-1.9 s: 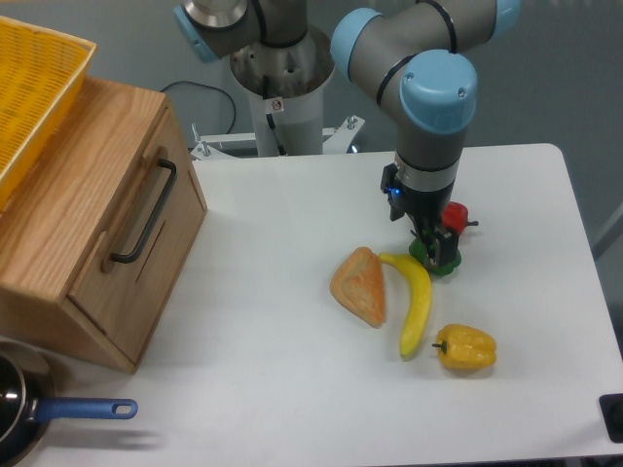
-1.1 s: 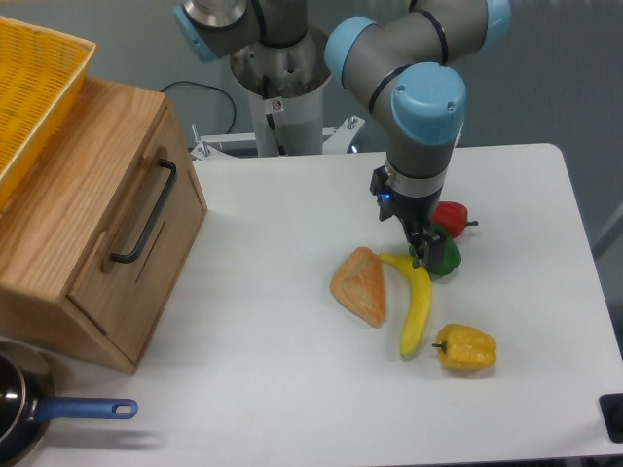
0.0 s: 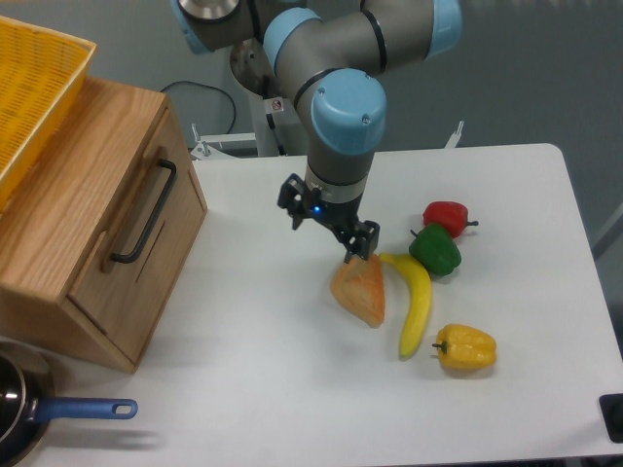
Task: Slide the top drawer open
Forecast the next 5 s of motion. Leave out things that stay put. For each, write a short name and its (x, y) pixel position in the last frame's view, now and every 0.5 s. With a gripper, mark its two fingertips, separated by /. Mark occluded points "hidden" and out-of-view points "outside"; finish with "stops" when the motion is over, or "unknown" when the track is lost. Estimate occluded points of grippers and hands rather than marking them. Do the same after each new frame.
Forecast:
gripper: (347, 254)/(300, 223) (300, 249)/(246, 223) (252, 242)/(197, 214) (232, 241)/(178, 212) (221, 240)/(166, 211) (220, 240)/(166, 211) (213, 240)/(159, 210) (205, 240)/(152, 210) (201, 240)/(148, 210) (201, 242)/(148, 211) (206, 245)/(154, 215)

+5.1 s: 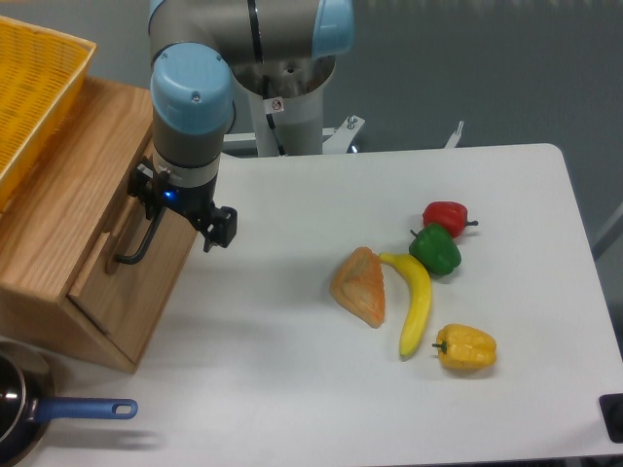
wooden top drawer with black handle: (69, 214) (79, 217) (94, 221) (109, 225) (122, 228) (133, 231) (143, 233) (153, 236) (166, 239) (177, 242) (183, 244)
gripper: (206, 245)/(154, 216) (219, 247)/(166, 218) (239, 249)/(185, 222) (256, 252)/(200, 227) (268, 254)/(212, 230) (281, 254)/(226, 229) (296, 254)/(242, 229) (310, 252)/(255, 228) (323, 252)/(269, 226) (335, 251)/(281, 225) (344, 252)/(290, 226)

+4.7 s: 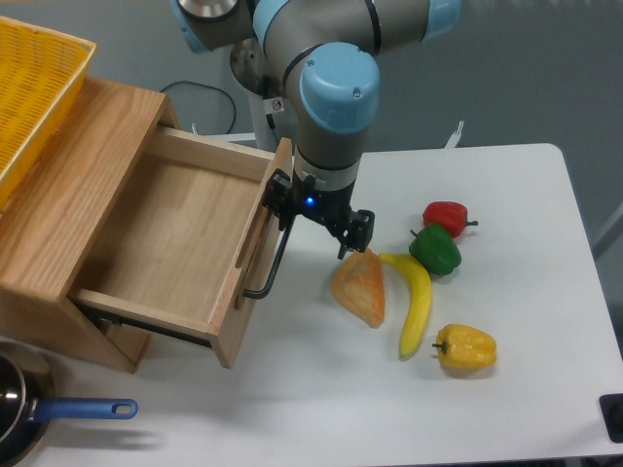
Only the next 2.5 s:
gripper: (340, 252)/(286, 226) (344, 252)/(290, 226) (339, 247)/(285, 221) (342, 232)/(287, 206) (369, 224)/(315, 195) (434, 213)/(388, 176)

